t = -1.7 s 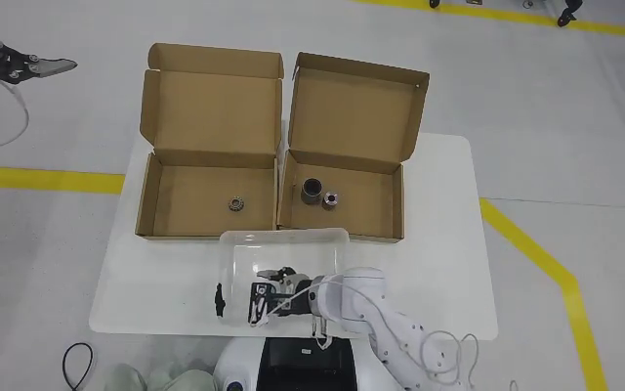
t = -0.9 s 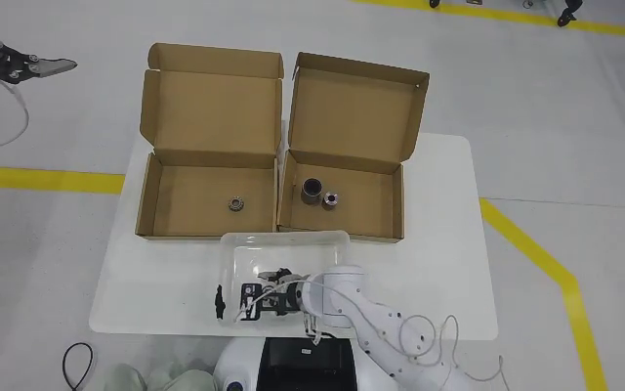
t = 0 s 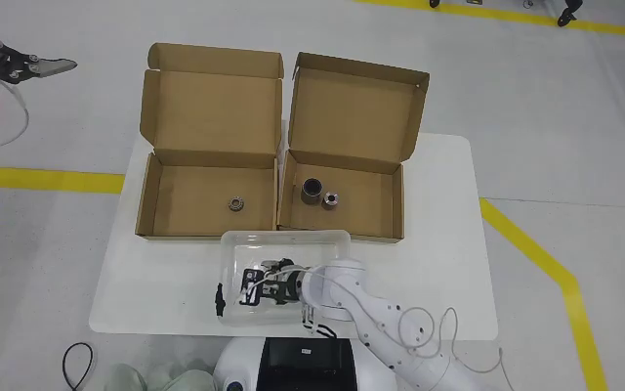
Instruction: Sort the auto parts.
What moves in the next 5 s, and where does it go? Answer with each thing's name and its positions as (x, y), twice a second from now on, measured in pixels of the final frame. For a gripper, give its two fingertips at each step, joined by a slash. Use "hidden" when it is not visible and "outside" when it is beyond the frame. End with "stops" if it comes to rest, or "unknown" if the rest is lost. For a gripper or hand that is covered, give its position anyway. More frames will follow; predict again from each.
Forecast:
metal tapered roller bearing: hidden hidden hidden hidden (239, 247) (241, 215) (238, 177) (220, 142) (207, 138) (202, 160) (217, 176)
robot's right gripper: (264, 295)/(268, 266) (265, 297)/(269, 268) (266, 278)/(267, 272) (253, 271)/(255, 264) (234, 258)/(236, 250) (235, 226)/(238, 218) (232, 190)/(236, 180) (213, 155)/(217, 143) (200, 153)/(204, 139) (195, 176)/(198, 163) (211, 186)/(214, 176)

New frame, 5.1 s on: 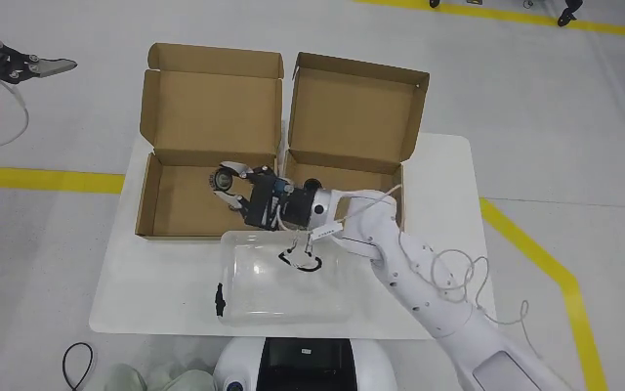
metal tapered roller bearing: (221, 180) (232, 190) hidden hidden (247, 194) stops
robot's right gripper: (215, 190)/(217, 181) (227, 197)/(230, 190) (236, 200)/(239, 195) (235, 199)/(237, 193) (234, 204)/(245, 184) (213, 198)/(224, 177) (226, 199)/(239, 175) (290, 209)/(310, 185) (353, 230)/(378, 210) (377, 248)/(411, 226) (405, 268)/(450, 246)

